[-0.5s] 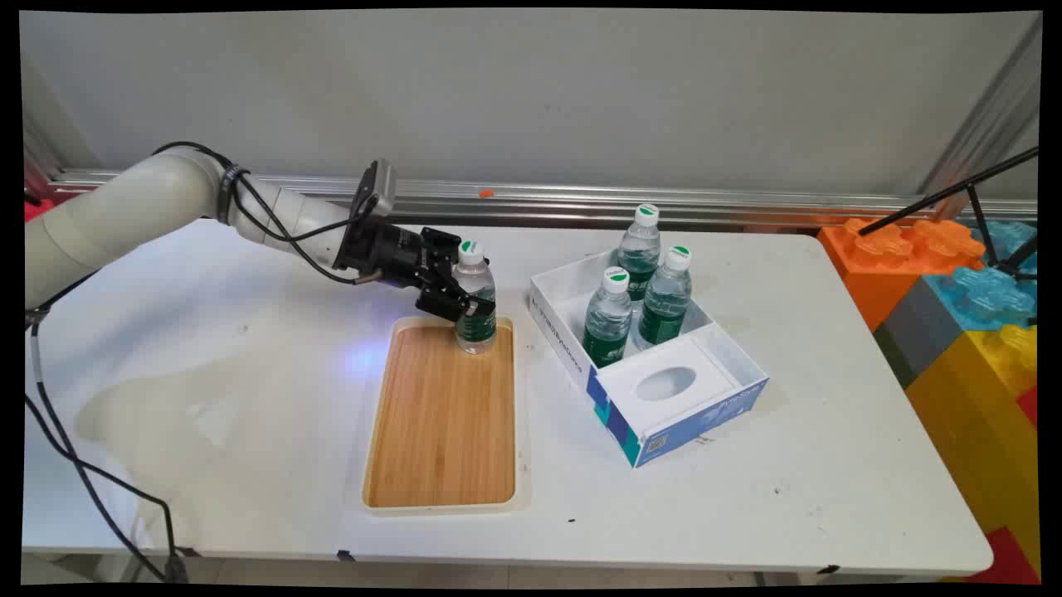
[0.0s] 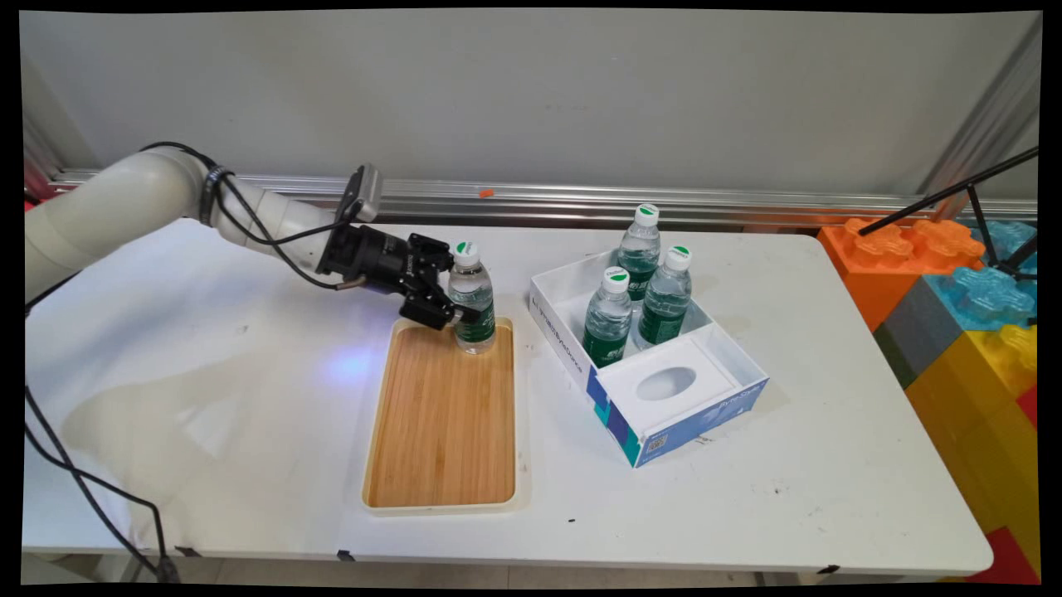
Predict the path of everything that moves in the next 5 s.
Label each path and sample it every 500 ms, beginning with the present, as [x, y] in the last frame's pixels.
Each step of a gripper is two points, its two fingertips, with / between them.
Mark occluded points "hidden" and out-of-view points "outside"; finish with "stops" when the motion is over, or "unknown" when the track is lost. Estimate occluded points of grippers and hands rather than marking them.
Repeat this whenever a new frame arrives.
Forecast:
black two-finger gripper: [466, 315]/[466, 264] [454, 310]/[454, 260] [441, 305]/[441, 257] [446, 304]/[445, 256] [450, 304]/[448, 256] [479, 310]/[474, 262] [525, 322]/[514, 274] [559, 334]/[546, 286] [579, 345]/[566, 297] [595, 349]/[581, 300] [605, 342]/[593, 295]

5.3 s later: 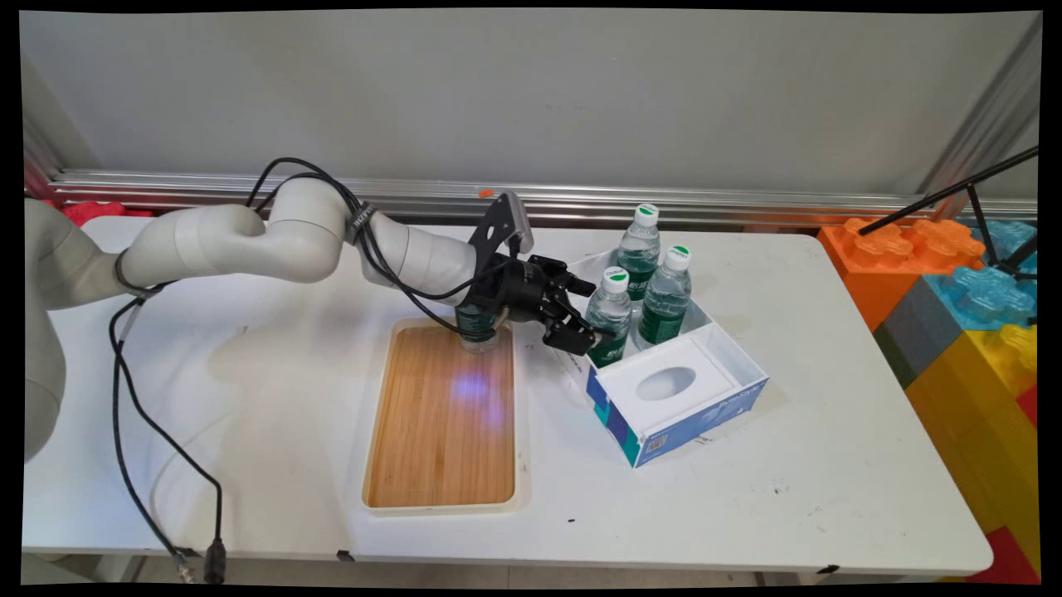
water bottle with green label: [607, 323] [611, 318] [612, 318] [613, 300] [611, 281] [585, 282] [543, 313] [498, 358] [466, 394] [458, 408] [464, 410]
black two-finger gripper: [611, 337]/[601, 292] [622, 325]/[609, 295] [626, 325]/[611, 297] [626, 305]/[612, 276] [625, 285]/[610, 255] [597, 287]/[582, 256] [553, 317]/[541, 283] [504, 365]/[496, 325] [468, 404]/[465, 358] [460, 417]/[458, 370] [466, 418]/[463, 372]

